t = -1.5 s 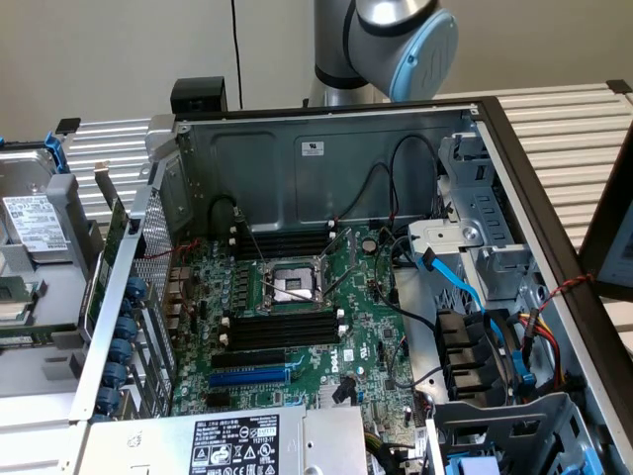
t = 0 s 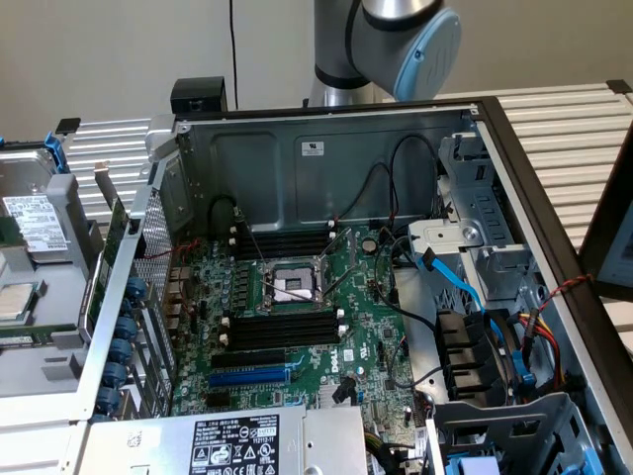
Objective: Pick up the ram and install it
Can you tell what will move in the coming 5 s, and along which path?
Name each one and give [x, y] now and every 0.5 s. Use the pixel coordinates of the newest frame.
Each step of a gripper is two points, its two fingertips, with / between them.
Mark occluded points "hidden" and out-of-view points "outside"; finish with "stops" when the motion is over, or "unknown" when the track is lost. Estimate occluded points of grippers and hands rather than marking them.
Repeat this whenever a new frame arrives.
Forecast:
green RAM stick: [0, 235] [0, 219] [0, 204] [0, 196] [0, 193] [7, 190] [20, 186] [41, 184] [63, 181] [84, 179] [106, 177]
black robot gripper: outside outside outside outside [8, 197]/[10, 191] [21, 193]/[24, 187] [40, 189]/[43, 183] [61, 187]/[64, 181] [83, 184]/[85, 178] [104, 182]/[107, 176] [126, 179]/[128, 173]

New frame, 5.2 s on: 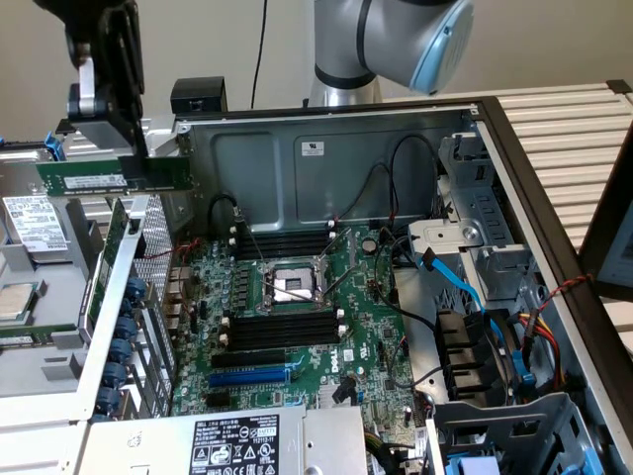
green RAM stick: [115, 176] [136, 175] [158, 173] [180, 172] [200, 170] [217, 166] [235, 162] [247, 158] [250, 154] [252, 152] [254, 149]
black robot gripper: [135, 178]/[136, 172] [156, 177]/[158, 171] [178, 176]/[180, 170] [200, 175]/[202, 169] [220, 173]/[221, 167] [238, 169]/[238, 163] [255, 165]/[255, 159] [266, 161]/[266, 155] [269, 157]/[269, 151] [272, 155]/[272, 149] [273, 152]/[273, 146]

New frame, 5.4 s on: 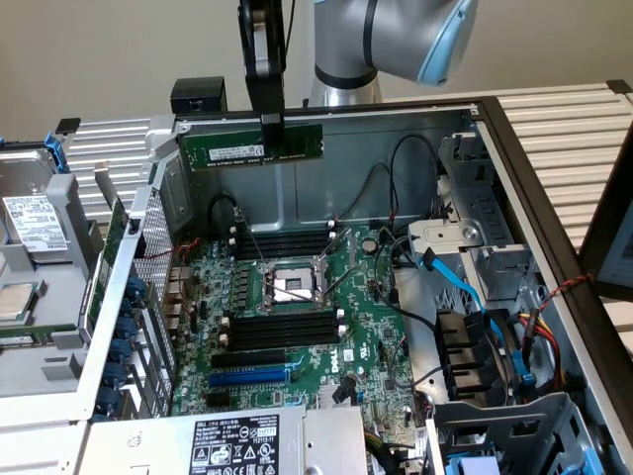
green RAM stick: [255, 147] [255, 147] [256, 150] [261, 160] [264, 169] [267, 180] [268, 188] [269, 196] [270, 205] [271, 215] [272, 224]
black robot gripper: [274, 150]/[274, 144] [274, 150]/[274, 144] [275, 152]/[275, 146] [280, 162]/[280, 156] [283, 170]/[283, 165] [286, 181]/[286, 175] [286, 188]/[286, 183] [287, 197]/[287, 191] [288, 206]/[288, 200] [288, 216]/[288, 210] [289, 226]/[289, 220]

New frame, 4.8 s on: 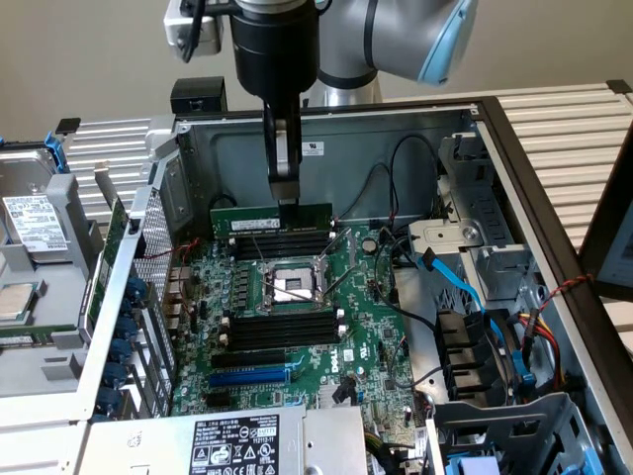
green RAM stick: [272, 221] [273, 230] [273, 240] [274, 249] [275, 258] [276, 266] [277, 273] [277, 280] [278, 287] [279, 292] [279, 296]
black robot gripper: [289, 222]/[289, 216] [289, 231]/[289, 225] [290, 241]/[290, 235] [291, 251]/[291, 245] [292, 260]/[292, 254] [292, 268]/[292, 262] [293, 275]/[293, 269] [294, 282]/[294, 276] [294, 289]/[294, 283] [295, 294]/[295, 289] [296, 298]/[296, 292]

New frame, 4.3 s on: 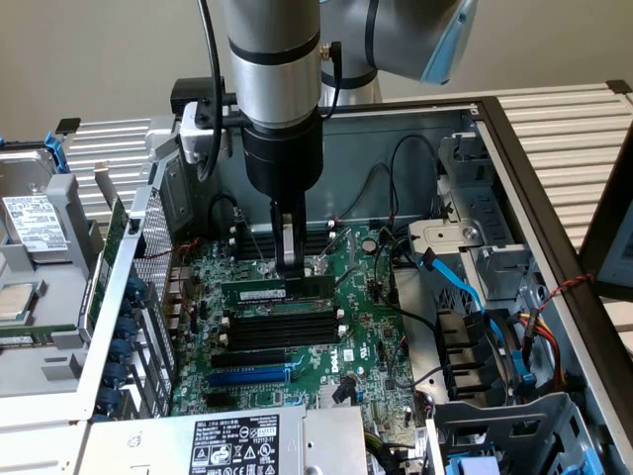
green RAM stick: [279, 291] [279, 295] [279, 299] [280, 302] [280, 306] [281, 309] [281, 312] [282, 314] stops
black robot gripper: [295, 293]/[295, 287] [295, 297]/[295, 291] [296, 301]/[296, 295] [297, 304]/[297, 298] [297, 308]/[297, 302] [298, 311]/[298, 305] [298, 314]/[298, 308] [298, 316]/[298, 310] stops

